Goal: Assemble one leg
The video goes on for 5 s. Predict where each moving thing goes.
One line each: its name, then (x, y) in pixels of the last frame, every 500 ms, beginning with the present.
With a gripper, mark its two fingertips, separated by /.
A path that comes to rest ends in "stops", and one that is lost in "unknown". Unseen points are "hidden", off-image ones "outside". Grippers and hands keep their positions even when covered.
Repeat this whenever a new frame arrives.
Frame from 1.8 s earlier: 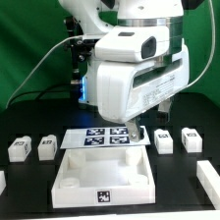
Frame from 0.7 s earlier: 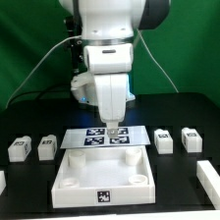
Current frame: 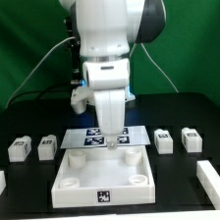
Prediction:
white square tabletop: (104, 177) (104, 177) (107, 178) (110, 179) (123, 181) (158, 188) (161, 191) stops
gripper: (111, 147)/(109, 134) (103, 166)/(102, 151) (102, 161)/(102, 156) (102, 159)/(102, 158) (117, 161)/(117, 160) (147, 171)/(147, 170) (149, 172)/(149, 171) (151, 179)/(146, 166) (151, 181)/(145, 164) (148, 171)/(146, 155) (156, 148)/(173, 136)

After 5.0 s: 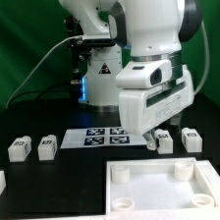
white table leg with tags: (192, 140) (192, 140) (192, 140) (192, 140) (192, 140) (192, 140) (192, 140) (193, 140) (194, 140) (192, 131) (189, 114)
gripper: (156, 148)/(173, 136) (179, 145)/(211, 137) (188, 135)/(218, 130) (176, 138)/(205, 131) (178, 136)/(208, 131) (182, 137)/(211, 133) (182, 140)/(211, 137) (187, 141)/(206, 139) (190, 141)/(203, 139) (187, 132)/(200, 130) (176, 111)/(192, 108)

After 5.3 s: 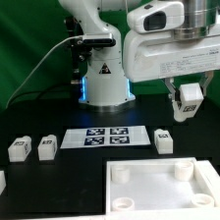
white table leg with tags: (188, 102) (194, 115) (202, 128) (203, 143) (202, 160) (202, 171) (202, 176) (204, 178) stops
gripper: (179, 101)/(196, 98) (186, 99)/(204, 96) (198, 123)/(217, 119) (190, 138)/(210, 135) (189, 156)/(210, 153) (192, 167)/(213, 163) (192, 171)/(211, 168) (194, 175)/(214, 172) (182, 178)/outside (181, 179)/outside (181, 157)/outside

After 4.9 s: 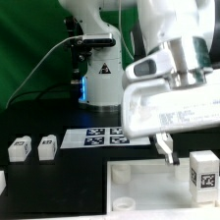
gripper: (179, 165)/outside (184, 159)/outside (178, 169)/outside (177, 169)/outside (181, 170)/outside (191, 169)/(212, 167) (194, 167)/(211, 173) (199, 166)/(208, 174) (188, 165)/outside (182, 173)/outside (192, 173)/outside

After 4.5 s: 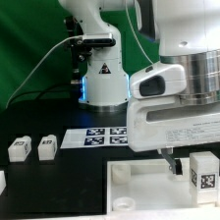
gripper: (182, 173)/outside (192, 173)/outside (192, 172)/(213, 176) (201, 169)/(209, 179) (201, 167)/outside (187, 171)/outside (186, 176)/outside (194, 173)/(217, 175) (201, 171)/(211, 181) (208, 173)/(213, 183) (189, 173)/outside

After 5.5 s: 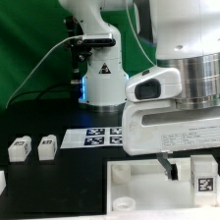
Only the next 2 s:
white square tabletop: (162, 191) (162, 191) (160, 188) (159, 185) (158, 184)
gripper: (179, 179)/outside (188, 177)/(218, 177) (192, 174)/(209, 181) (198, 170)/(200, 181) (197, 169)/(195, 182)

